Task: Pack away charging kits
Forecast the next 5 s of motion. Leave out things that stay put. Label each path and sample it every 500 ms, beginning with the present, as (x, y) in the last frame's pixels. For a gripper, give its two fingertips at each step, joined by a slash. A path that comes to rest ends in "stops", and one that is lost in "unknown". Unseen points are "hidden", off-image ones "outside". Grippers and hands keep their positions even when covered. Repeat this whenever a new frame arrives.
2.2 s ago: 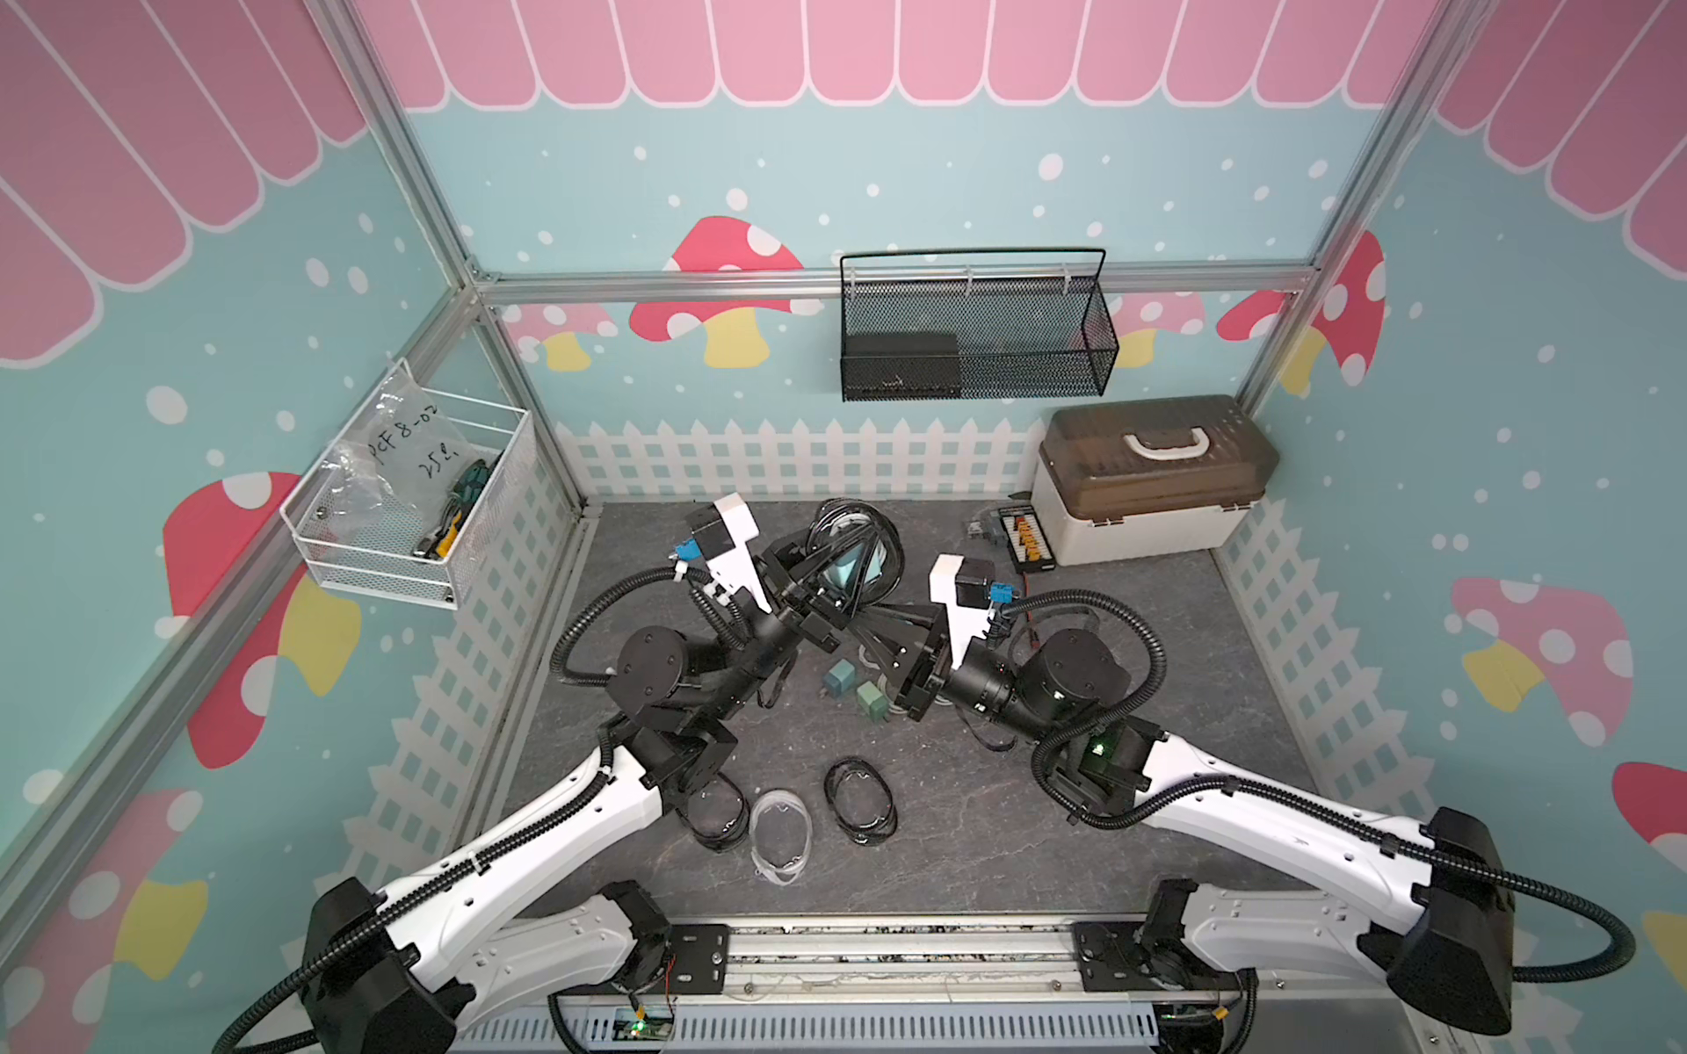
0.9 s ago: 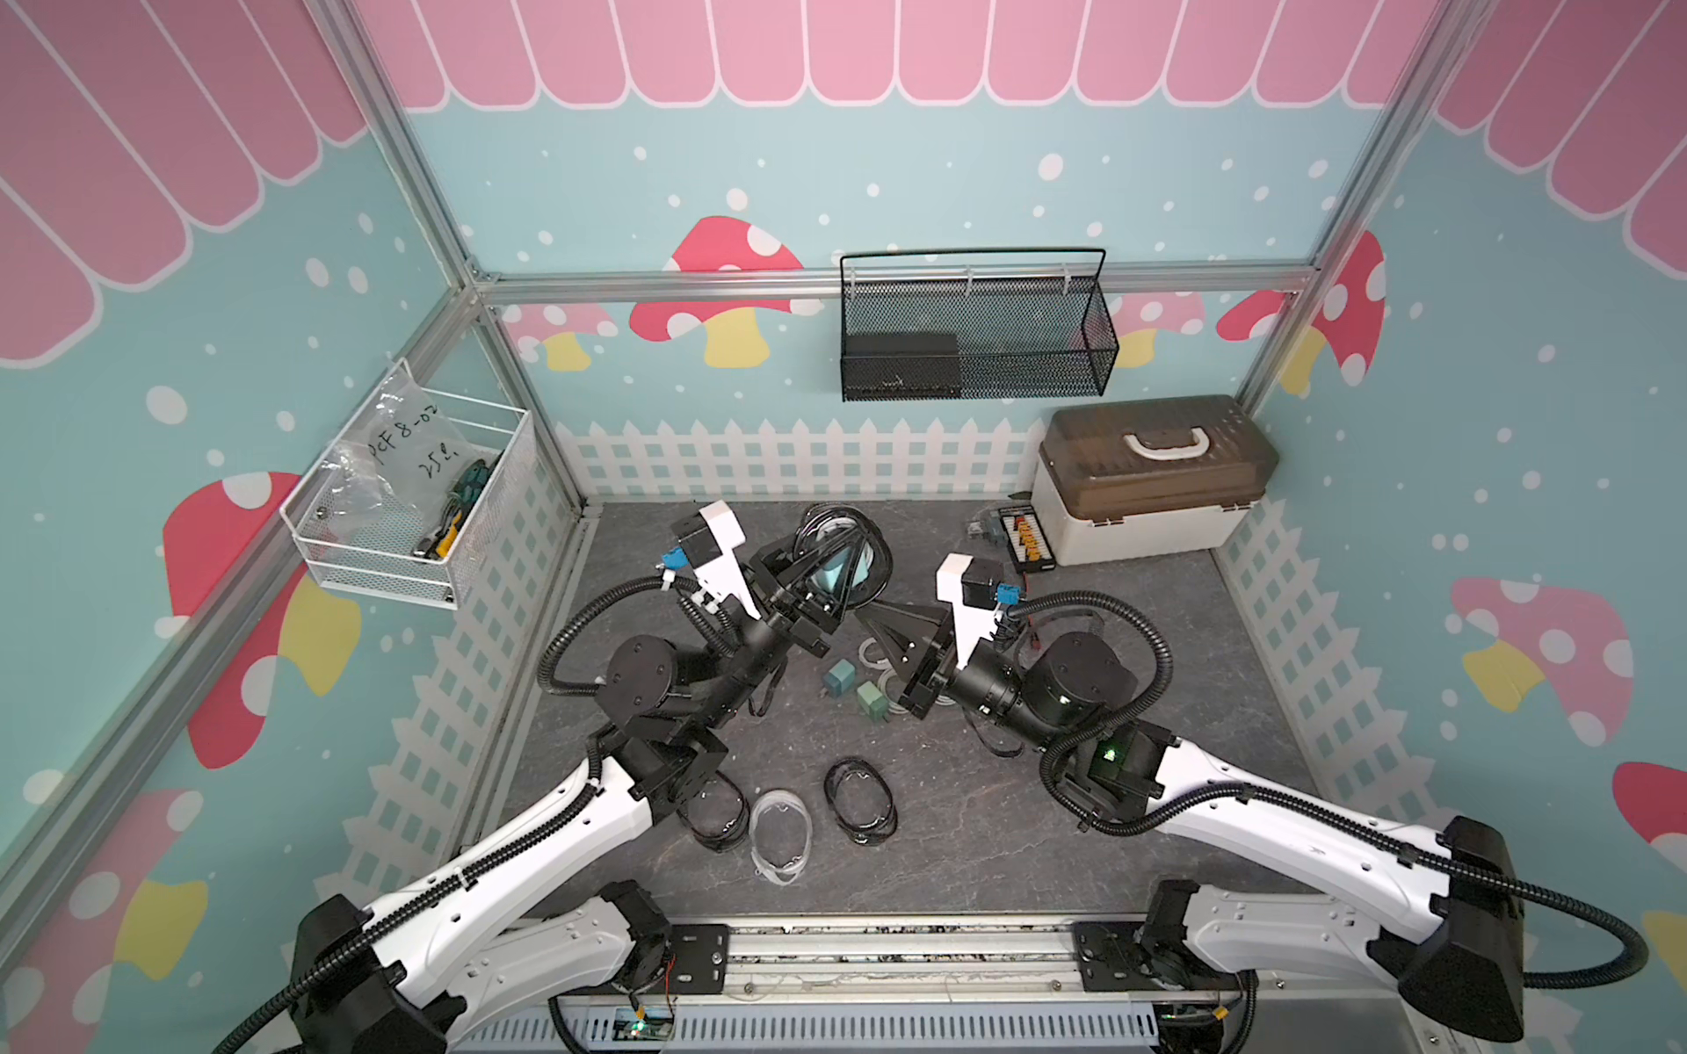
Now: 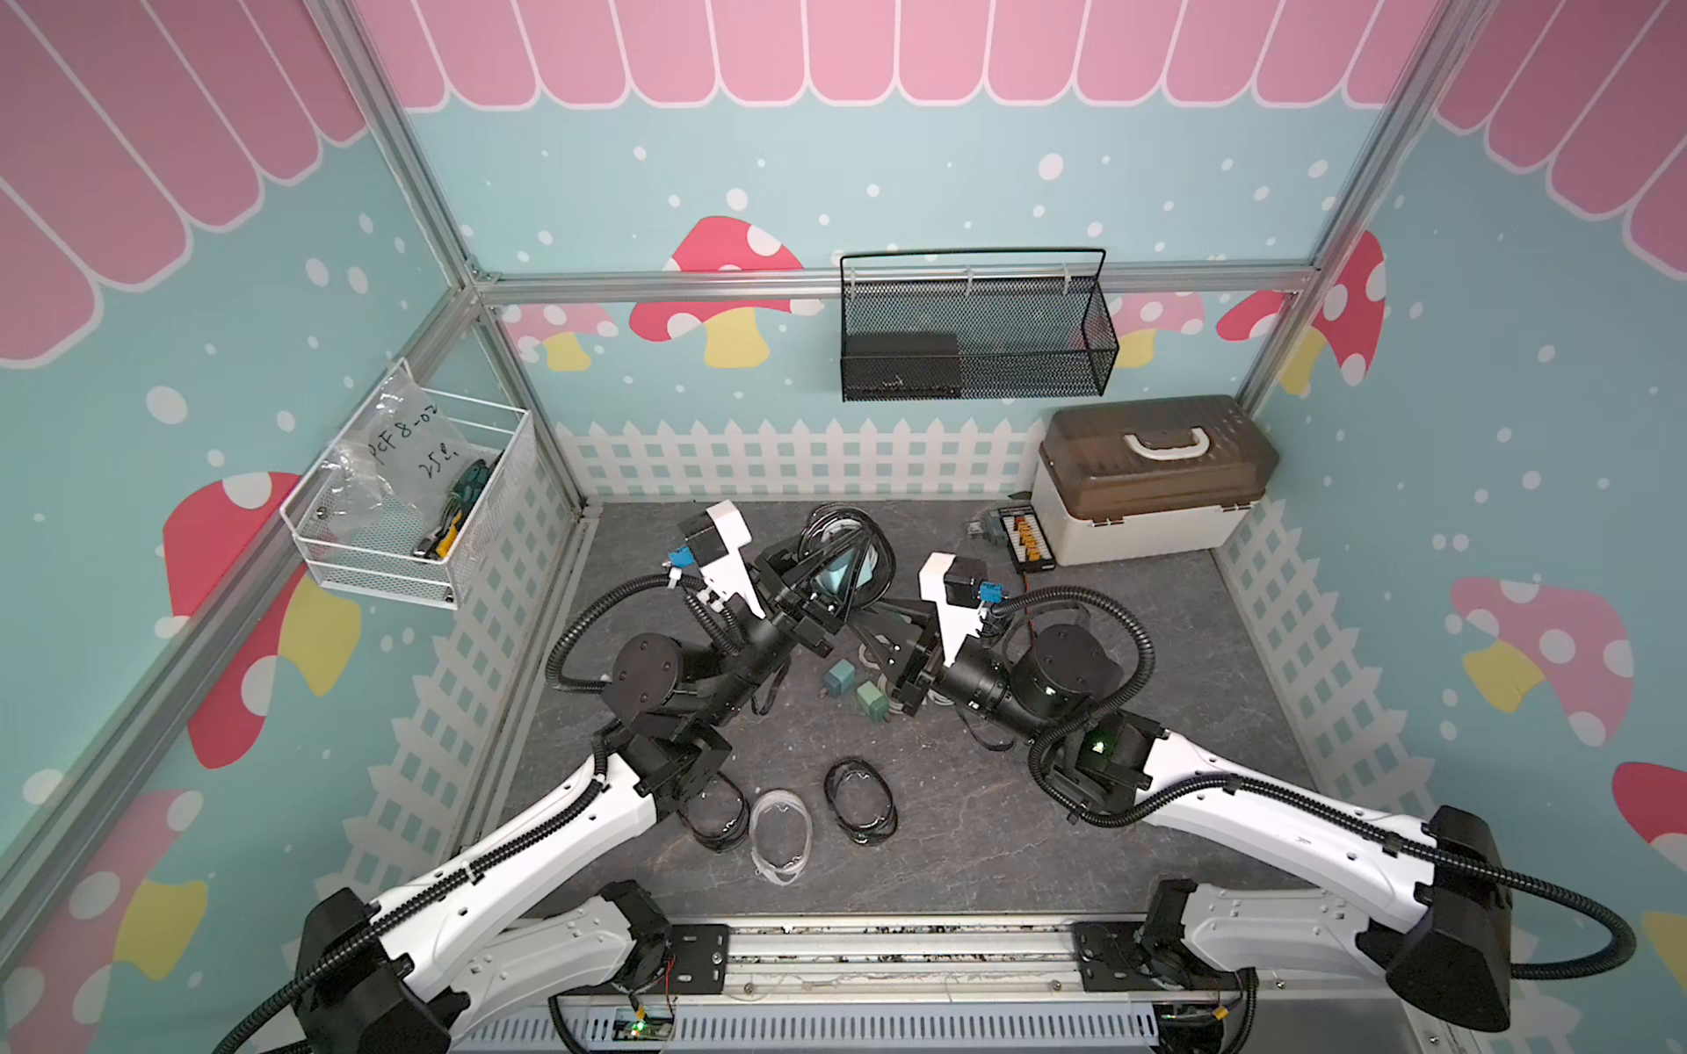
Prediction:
clear black-rimmed pouch with teal charger: (841, 564) (838, 573) (836, 582) (828, 596) (820, 596) (829, 596) (834, 599) (839, 605) (843, 611) stops
robot's left gripper: (852, 521)/(865, 534) (850, 521)/(863, 533) (841, 541)/(855, 554) (834, 558)/(845, 572) (829, 558)/(838, 574) (848, 560)/(858, 581) (853, 561)/(861, 576) (868, 576)/(876, 591) (869, 584)/(874, 600) (881, 575)/(887, 602) (889, 587)/(895, 616)
robot's right gripper: (845, 610)/(852, 601) (848, 602)/(849, 600) (873, 612)/(874, 610) (871, 615)/(872, 614) (867, 610)/(868, 608) (877, 580)/(878, 578) (891, 581)/(892, 580) (910, 607)/(912, 604) (961, 580)/(965, 577) (887, 670)/(928, 576) (856, 659)/(875, 593)

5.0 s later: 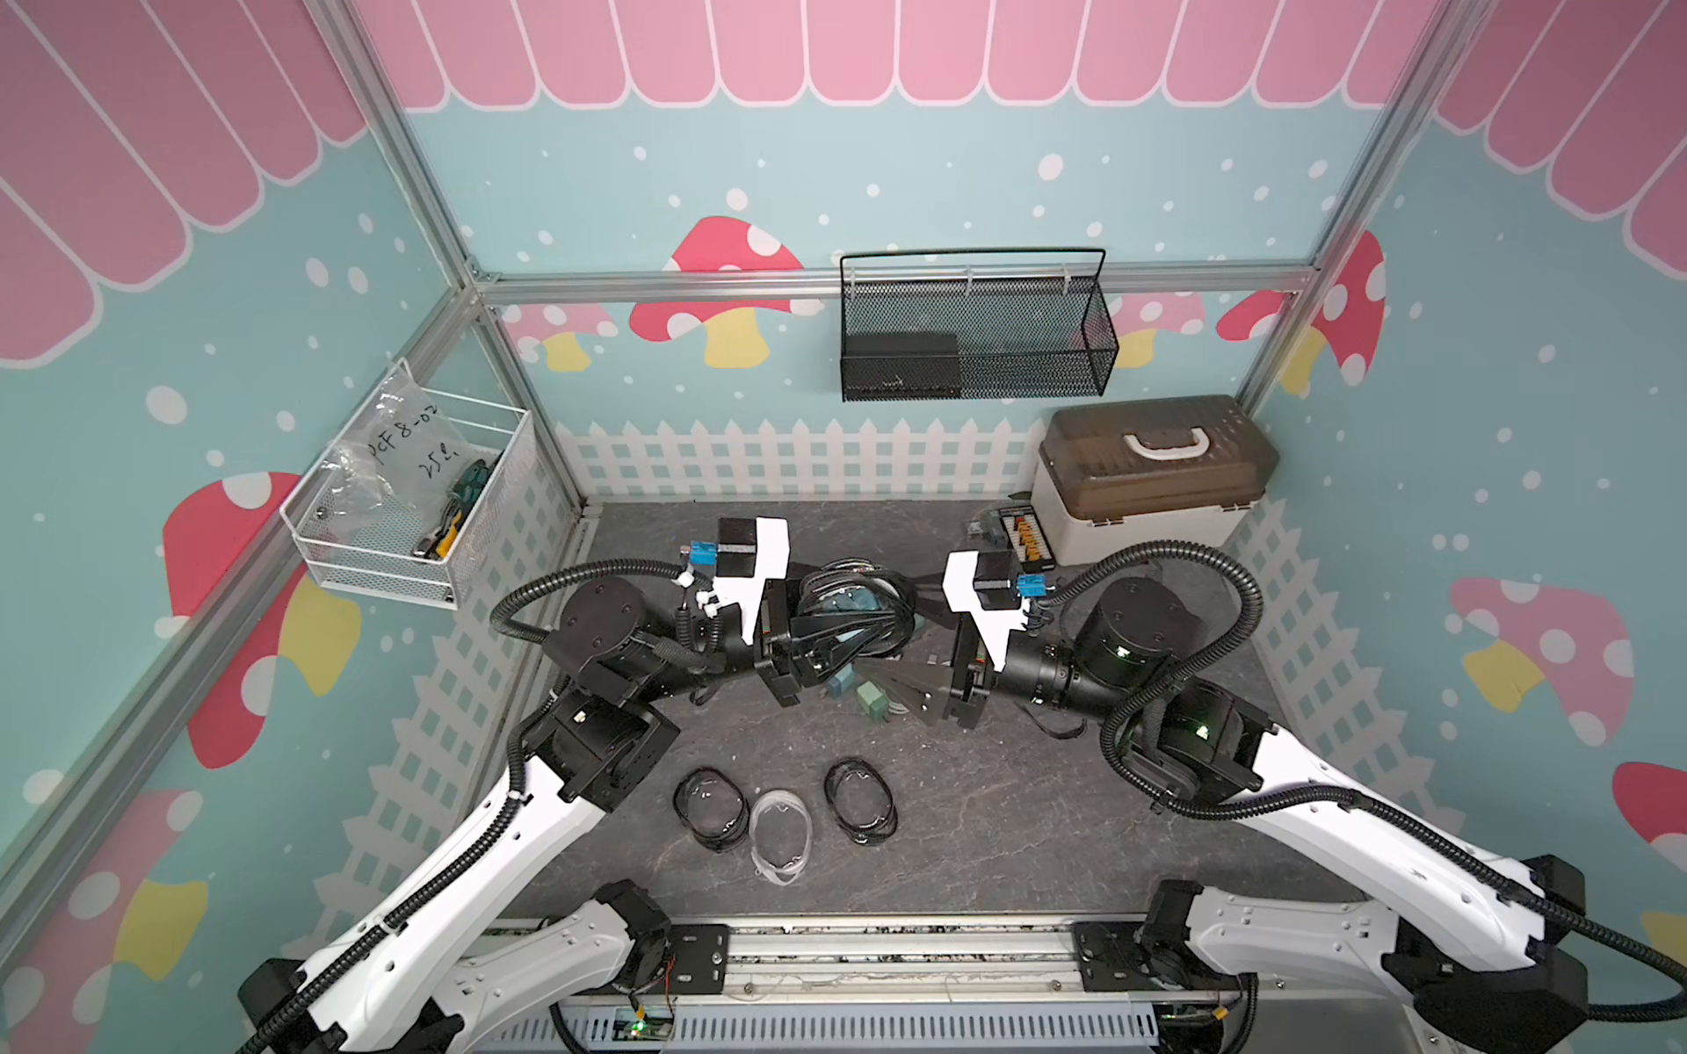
clear black-rimmed pouch with teal charger: (851, 611) (846, 605) (841, 599) (842, 586) (841, 571) (836, 569) (833, 566) (828, 560) (820, 545) stops
robot's left gripper: (889, 587)/(895, 616) (886, 580)/(893, 616) (882, 571)/(887, 613) (880, 566)/(885, 613) (879, 567)/(885, 605) (878, 559)/(886, 597) (877, 562)/(883, 584) (864, 550)/(873, 569) (855, 536)/(867, 553) stops
robot's right gripper: (856, 659)/(875, 592) (873, 631)/(877, 615) (869, 620)/(871, 613) (874, 604)/(875, 600) (869, 595)/(870, 593) (860, 594)/(861, 592) (860, 594)/(861, 592) (890, 614)/(908, 584) (837, 612)/(857, 580) (845, 586)/(852, 576) (844, 585)/(845, 583)

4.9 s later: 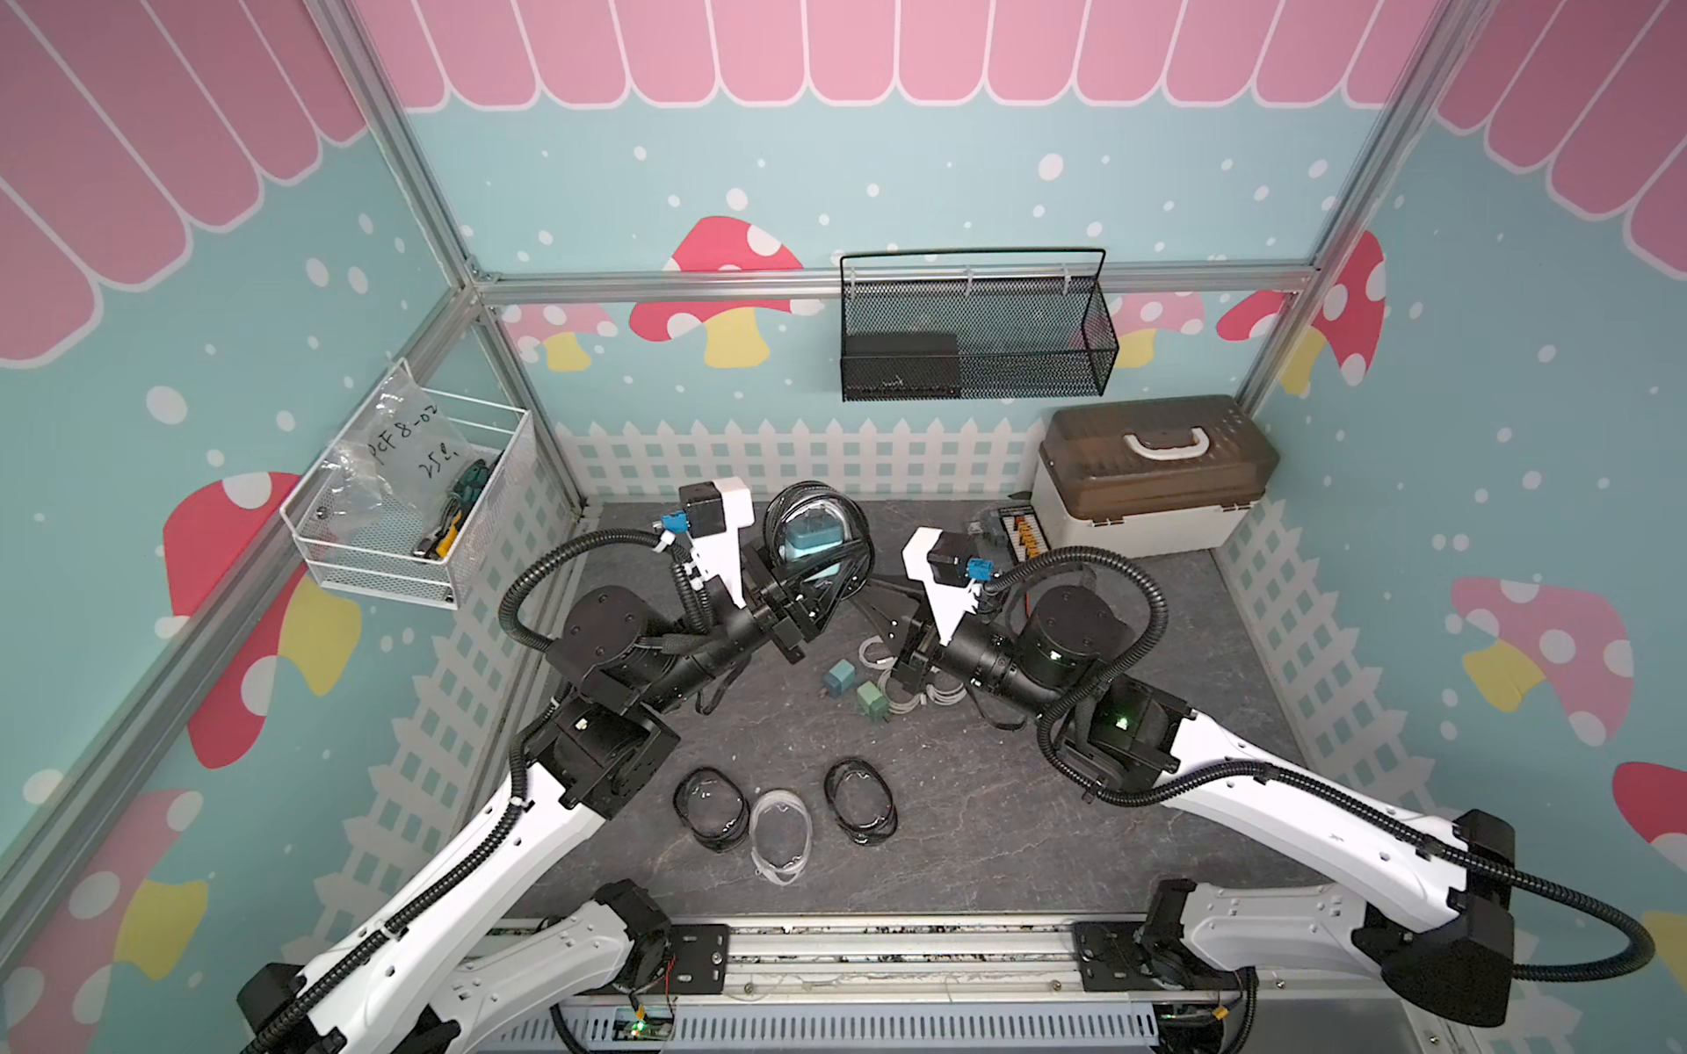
clear black-rimmed pouch with teal charger: (817, 543) (813, 547) (807, 562) (810, 569) (815, 565) (817, 535) (833, 534) (822, 562) (840, 576) (869, 603) (886, 622)
robot's left gripper: (849, 531)/(863, 546) (845, 538)/(860, 552) (835, 559)/(851, 572) (834, 566)/(849, 579) (842, 571)/(857, 582) (847, 540)/(862, 550) (872, 540)/(890, 550) (840, 573)/(855, 581) (871, 586)/(881, 599) (916, 635)/(921, 655) (924, 635)/(929, 658)
robot's right gripper: (843, 585)/(847, 580) (850, 583)/(851, 581) (855, 588)/(857, 586) (869, 585)/(870, 583) (881, 571)/(882, 569) (868, 519)/(869, 517) (877, 488)/(878, 486) (960, 567)/(962, 565) (935, 611)/(977, 558) (885, 629)/(920, 556) (905, 609)/(906, 606)

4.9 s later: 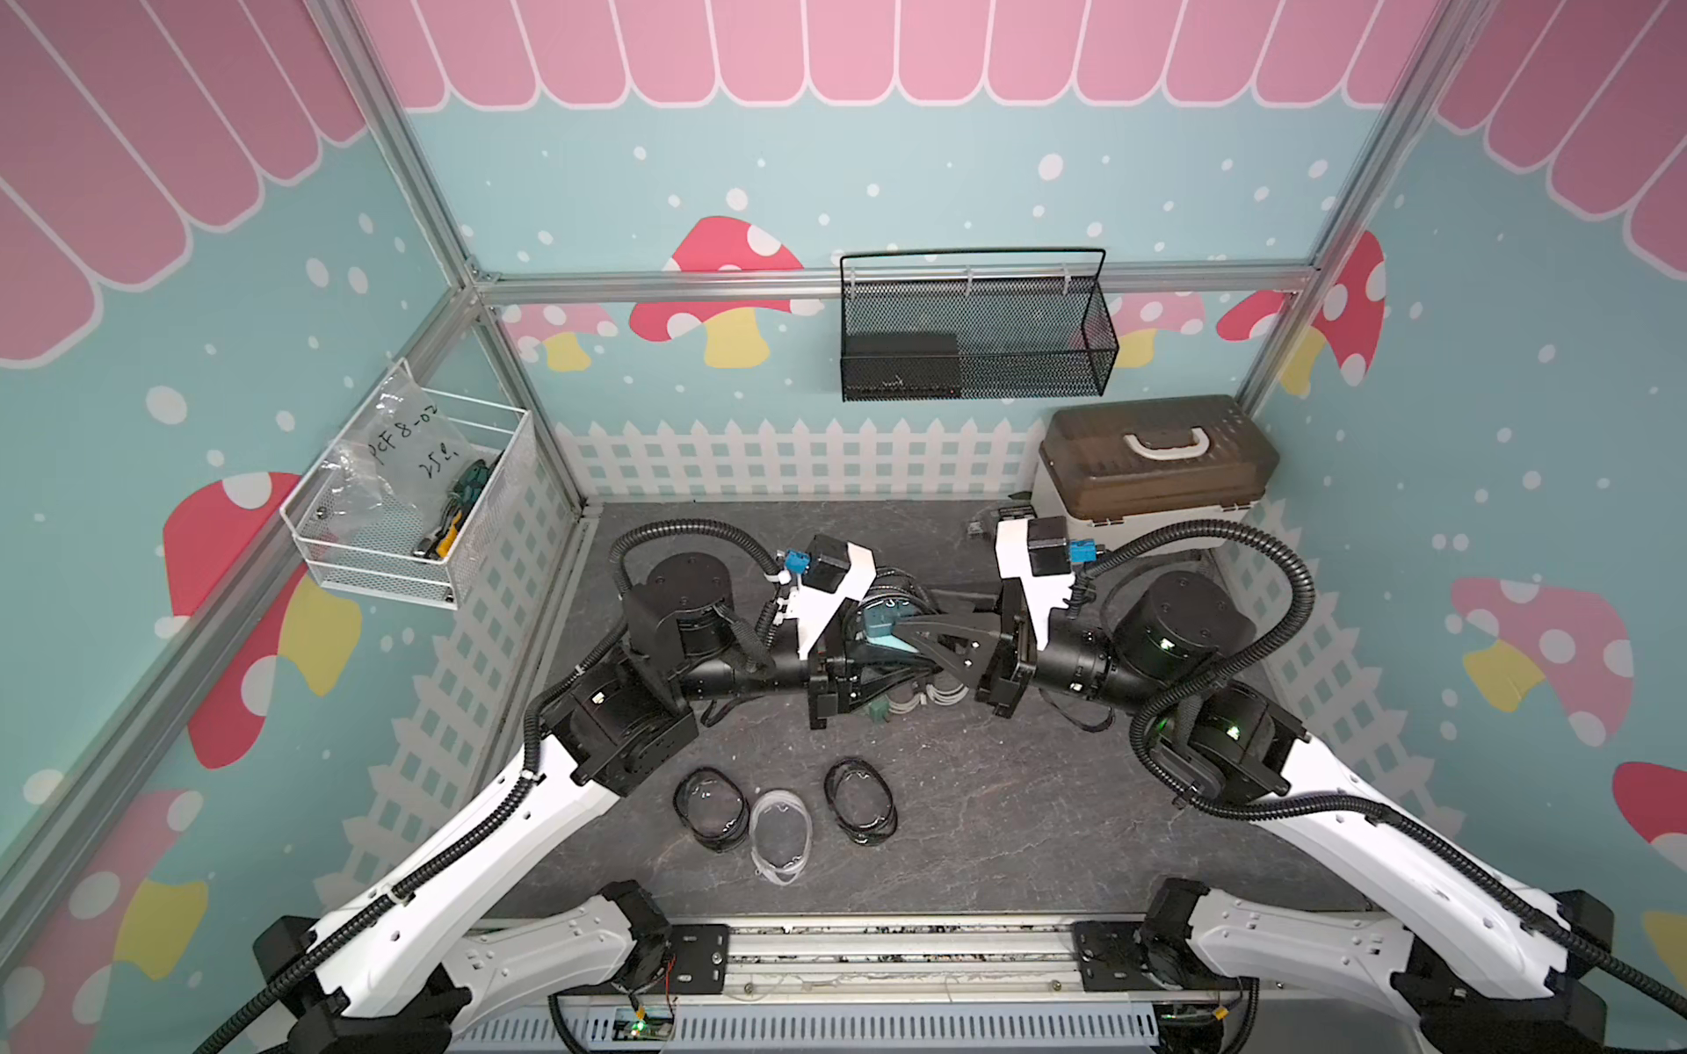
clear black-rimmed pouch with teal charger: (888, 624) (880, 614) (873, 591) (872, 572) (862, 569) (877, 554) (888, 543) (888, 546) (888, 548) (888, 551) (875, 582)
robot's left gripper: (924, 640)/(930, 662) (913, 622)/(923, 654) (901, 590)/(915, 625) (907, 563)/(915, 580) (887, 552)/(896, 567) (908, 541)/(921, 551) (909, 540)/(922, 551) (909, 544)/(923, 554) (909, 544)/(923, 555) (906, 547)/(920, 558) (892, 580)/(905, 591)
robot's right gripper: (897, 615)/(900, 603) (913, 593)/(914, 591) (912, 581)/(913, 579) (915, 567)/(918, 558) (977, 609)/(998, 572) (892, 611)/(915, 575) (904, 594)/(925, 567) (909, 584)/(922, 568) (905, 581)/(916, 567) (911, 576)/(913, 575) (917, 571)/(919, 569)

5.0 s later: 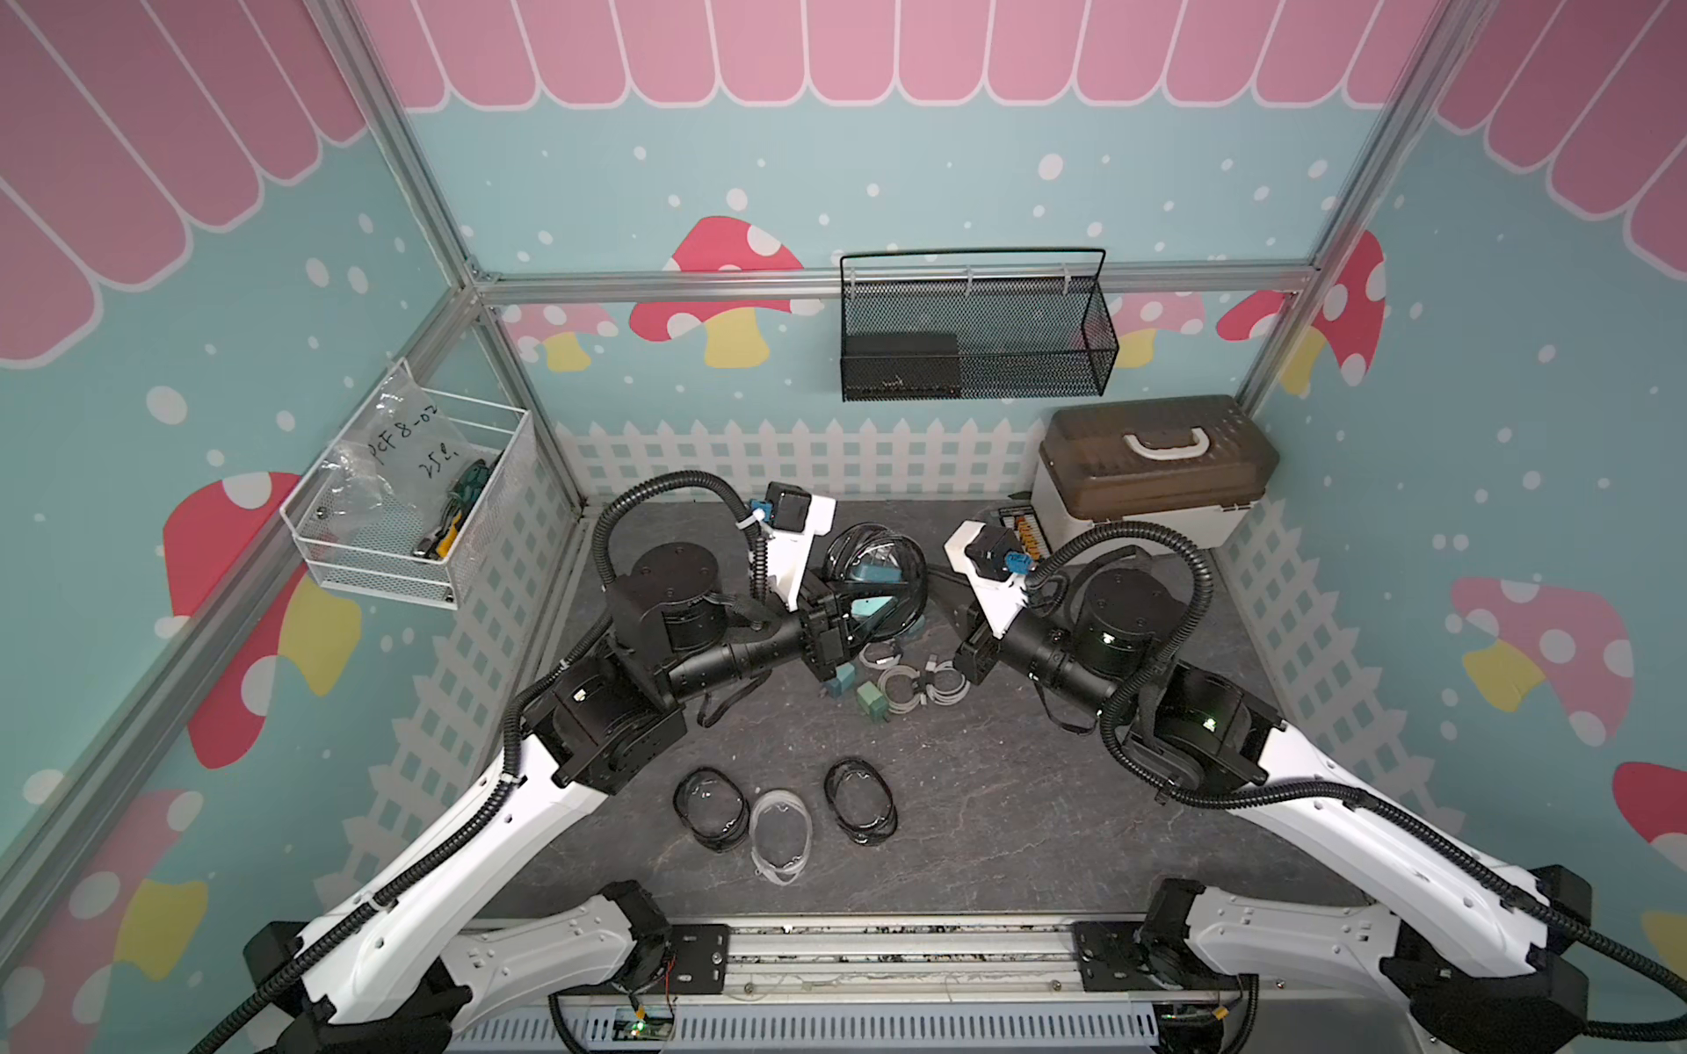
clear black-rimmed pouch with teal charger: (875, 582) (871, 597) (870, 605) (885, 584) (897, 557) (898, 528) (891, 523) (878, 542) (865, 561) (857, 572) (857, 574)
robot's left gripper: (892, 580)/(906, 591) (885, 602)/(898, 613) (889, 605)/(902, 617) (891, 575)/(915, 614) (901, 526)/(918, 570) (901, 513)/(909, 532) (884, 517)/(893, 526) (852, 597)/(863, 606) (857, 565)/(869, 575) stops
robot's right gripper: (917, 571)/(919, 569) (908, 568)/(909, 566) (903, 563)/(904, 561) (929, 537)/(931, 535) (923, 523)/(924, 522) (916, 505)/(917, 504) (941, 511)/(943, 510) (922, 528)/(940, 509) (881, 617)/(904, 581) (874, 583)/(880, 573) (884, 572)/(885, 570)

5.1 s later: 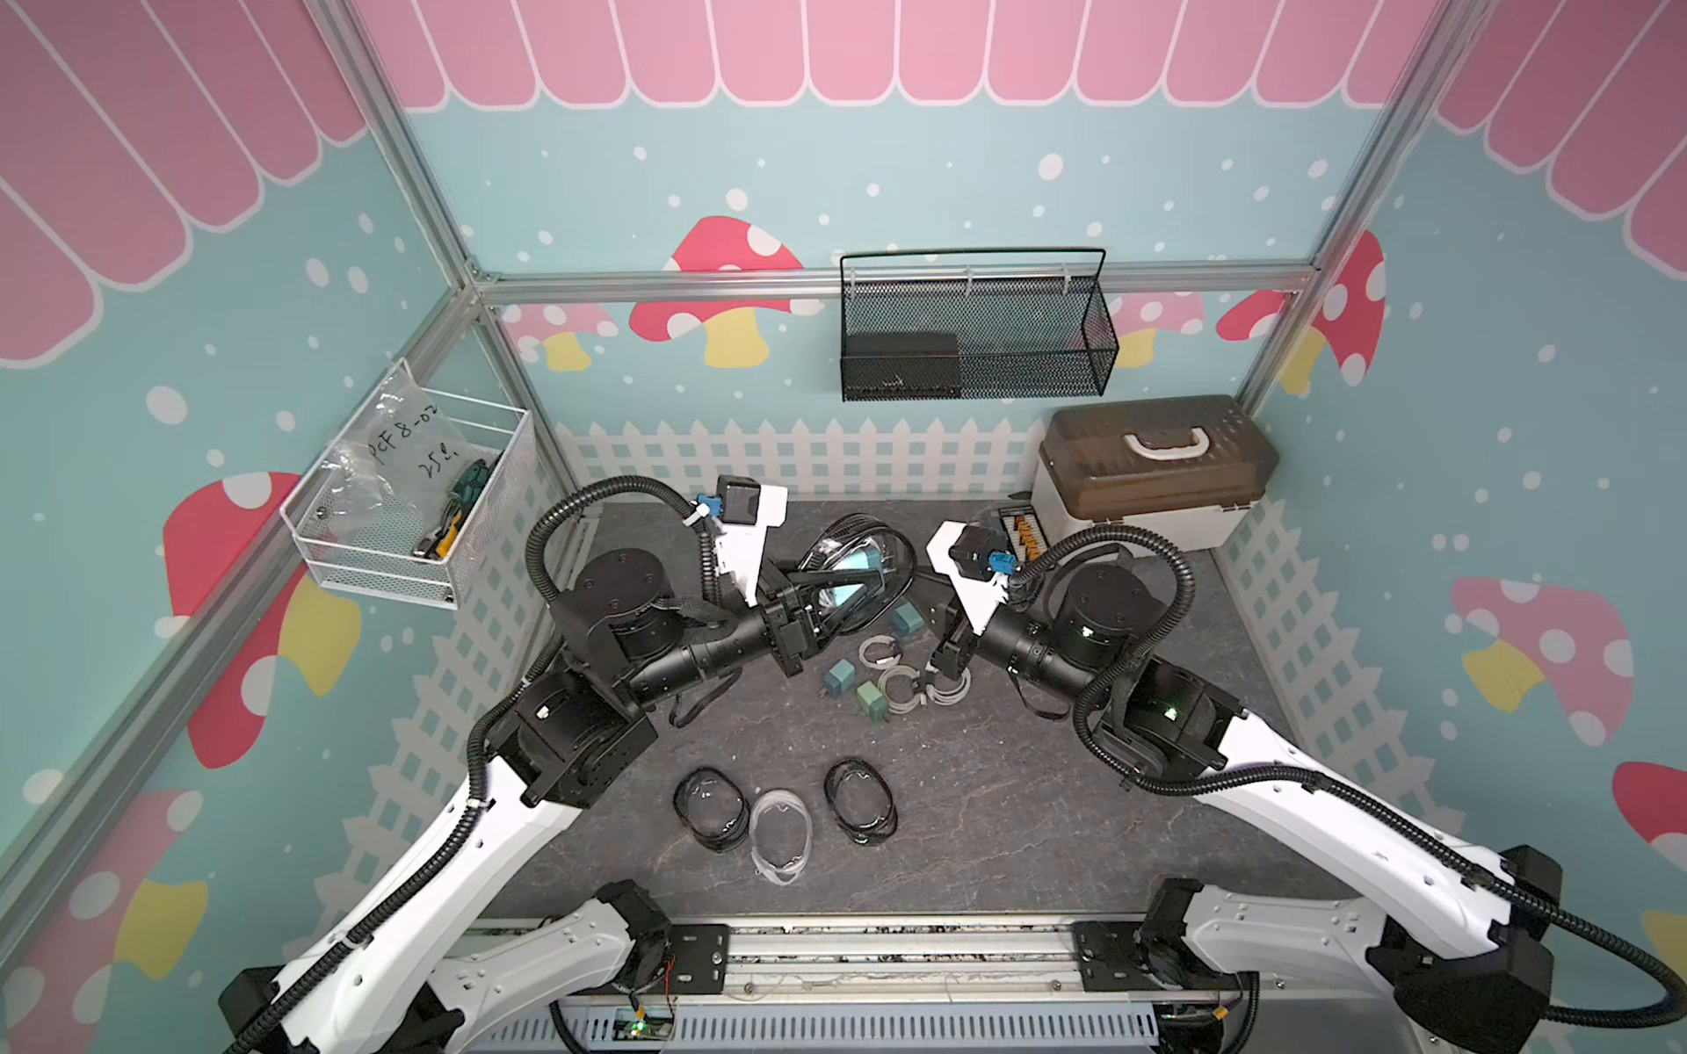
clear black-rimmed pouch with teal charger: (857, 574) (850, 599) (855, 613) (862, 624) (865, 614) (865, 617) (876, 614) (877, 628) (837, 640) (772, 611) (744, 631)
robot's left gripper: (864, 568)/(875, 577) (853, 597)/(864, 607) (850, 610)/(862, 619) (860, 618)/(874, 626) (869, 606)/(884, 613) (866, 612)/(881, 620) (882, 611)/(897, 619) (886, 591)/(901, 599) (856, 669)/(870, 675) (757, 610)/(768, 603) (733, 634)/(760, 607)
robot's right gripper: (888, 570)/(889, 568) (892, 565)/(893, 564) (894, 576)/(895, 574) (907, 582)/(907, 580) (905, 569)/(906, 567) (910, 560)/(910, 558) (919, 563)/(919, 561) (912, 529)/(913, 527) (921, 470)/(922, 468) (921, 568)/(955, 523) (956, 582)/(1024, 550)

